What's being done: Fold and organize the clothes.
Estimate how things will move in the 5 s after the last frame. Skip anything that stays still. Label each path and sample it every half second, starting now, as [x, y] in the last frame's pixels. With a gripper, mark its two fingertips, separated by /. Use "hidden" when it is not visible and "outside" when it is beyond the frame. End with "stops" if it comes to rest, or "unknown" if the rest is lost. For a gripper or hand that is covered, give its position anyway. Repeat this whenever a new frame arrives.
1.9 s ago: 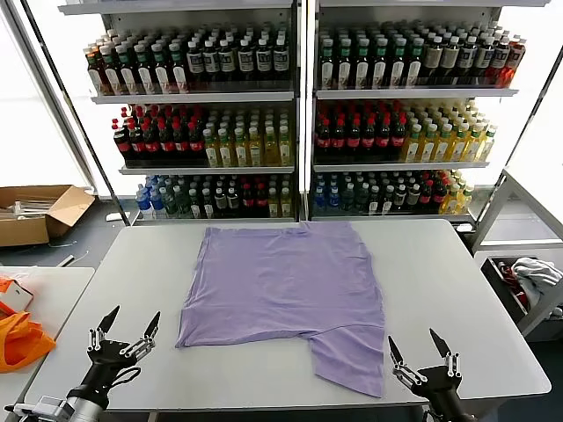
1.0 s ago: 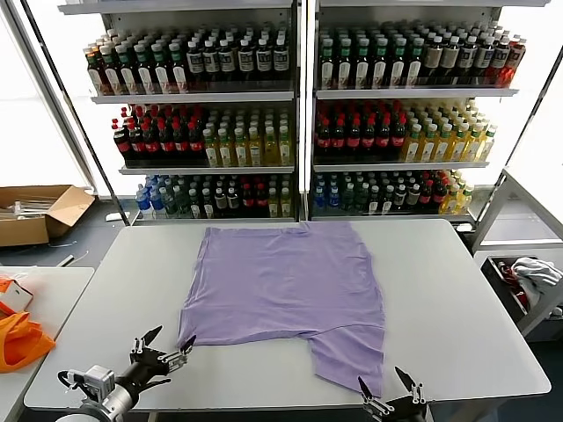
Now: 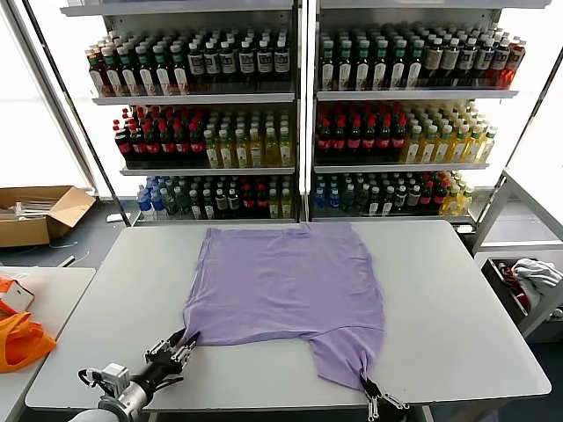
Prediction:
purple T-shirt: [289, 294] [291, 297] [284, 306] [281, 307] [278, 297] [276, 287] [275, 283] [275, 283] [274, 284] [276, 287] [278, 298]
robot's left gripper: [192, 336]/[201, 338] [194, 337]/[196, 338] [177, 345]/[179, 345] [180, 337]/[182, 337] [187, 305]/[189, 305] [179, 285]/[189, 288] [163, 293]/[192, 300] [166, 305]/[190, 309] [174, 311]/[180, 312] [181, 317]/[182, 317] [180, 324]/[182, 325]
robot's right gripper: [363, 390]/[360, 391] [356, 388]/[354, 390] [363, 378]/[360, 380] [367, 341]/[364, 342] [362, 293]/[360, 294] [359, 280]/[348, 283] [401, 305]/[370, 311] [387, 329]/[365, 332] [363, 332]/[360, 333] [361, 333]/[359, 334] [379, 356]/[376, 357]

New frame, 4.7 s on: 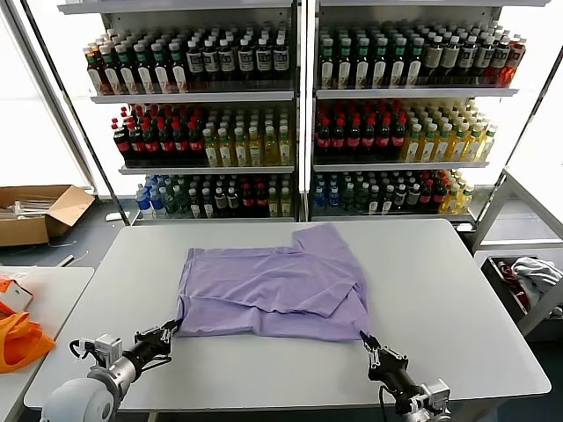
purple T-shirt: [277, 289] [278, 304] [279, 319] [280, 334] [280, 334] [280, 334] [279, 334] [276, 331] [276, 329] [276, 326] [277, 335]
robot's left gripper: [182, 319]/[184, 319] [176, 329]/[178, 330] [166, 354]/[171, 355] [142, 336]/[168, 344] [155, 296]/[184, 309] [167, 275]/[193, 286] [173, 273]/[195, 282] [185, 284]/[193, 287] [191, 283]/[193, 283] [186, 273]/[187, 273] [178, 291]/[179, 291]
robot's right gripper: [366, 339]/[364, 340] [383, 370]/[381, 371] [391, 380]/[388, 382] [418, 342]/[394, 349] [385, 275]/[357, 285] [352, 245]/[329, 254] [343, 247]/[323, 254] [333, 254]/[327, 255] [333, 239]/[331, 239] [347, 237]/[345, 238] [361, 273]/[359, 273]

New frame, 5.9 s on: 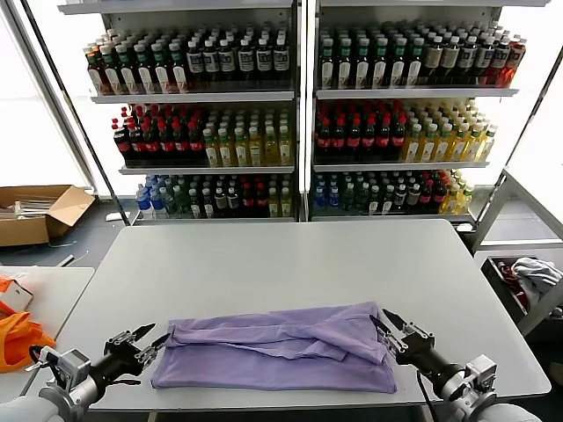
purple T-shirt: [279, 351] [279, 351] [279, 351] [280, 351] [280, 351] [272, 349] [194, 341] [172, 333] [201, 341] [208, 343] [208, 343]
robot's left gripper: [154, 323]/[171, 333] [156, 321]/[192, 331] [153, 338]/[190, 334] [163, 351]/[191, 345] [179, 348]/[186, 347] [165, 331]/[168, 331] [85, 303]/[88, 303] [110, 276]/[112, 276] [210, 313]/[212, 313] [231, 314]/[233, 314] [220, 313]/[238, 314]
robot's right gripper: [395, 305]/[379, 311] [435, 297]/[400, 305] [434, 308]/[397, 317] [431, 312]/[393, 321] [427, 315]/[390, 324] [423, 312]/[386, 322] [421, 309]/[385, 319] [423, 311]/[386, 322] [426, 322]/[389, 332] [423, 327]/[386, 336] [420, 327]/[383, 336]

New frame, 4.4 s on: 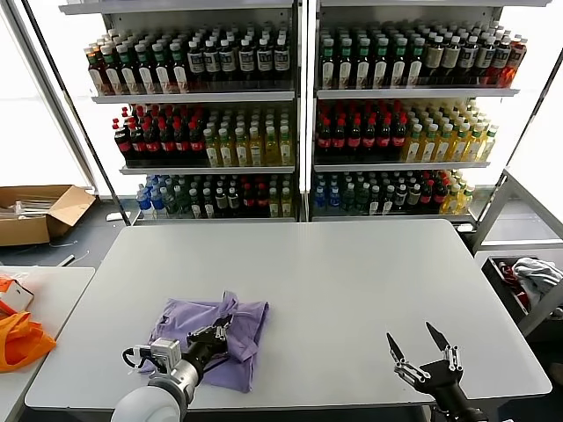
purple T-shirt: [208, 343] [208, 343] [208, 343] [208, 343] [207, 343] [207, 342] [170, 334] [113, 309] [179, 318] [223, 321] [253, 319]
robot's left gripper: [230, 315]/[232, 315] [226, 314]/[239, 315] [166, 301]/[200, 299] [139, 314]/[173, 310] [158, 326]/[179, 321] [176, 327]/[179, 327] [136, 314]/[138, 313] [75, 273]/[78, 273] [208, 300]/[210, 300] [299, 300]/[302, 300] [275, 258]/[291, 249]
robot's right gripper: [424, 326]/[386, 336] [421, 327]/[383, 336] [419, 323]/[382, 333] [421, 326]/[383, 335] [422, 327]/[384, 337] [421, 328]/[384, 337] [416, 325]/[379, 335] [415, 325]/[378, 335] [418, 326]/[380, 335] [408, 328]/[370, 337] [382, 326]/[348, 332]

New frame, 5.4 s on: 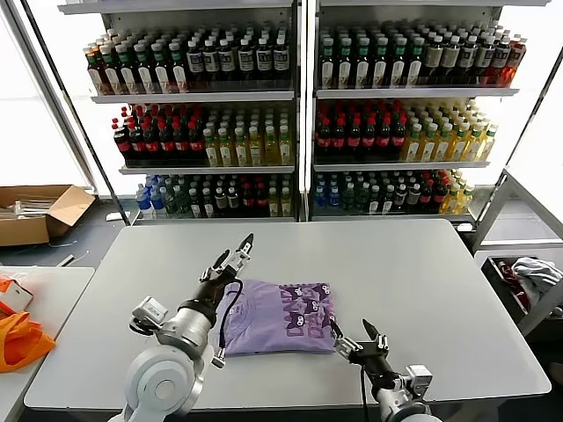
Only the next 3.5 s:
purple T-shirt: [277, 318] [277, 318] [286, 319] [298, 319] [306, 319] stops
robot's left gripper: [231, 250]/[253, 235] [195, 251]/[216, 233] [185, 253]/[206, 235] [187, 256]/[207, 238] [181, 257]/[203, 240] [174, 267]/[199, 252] [175, 272]/[203, 260] [162, 278]/[193, 271]
robot's right gripper: [360, 323]/[328, 323] [334, 316]/[318, 314] [332, 319]/[330, 319] [356, 315]/[353, 315] [362, 287]/[338, 290] [317, 298]/[286, 306] [331, 283]/[299, 293] [418, 266]/[380, 271]

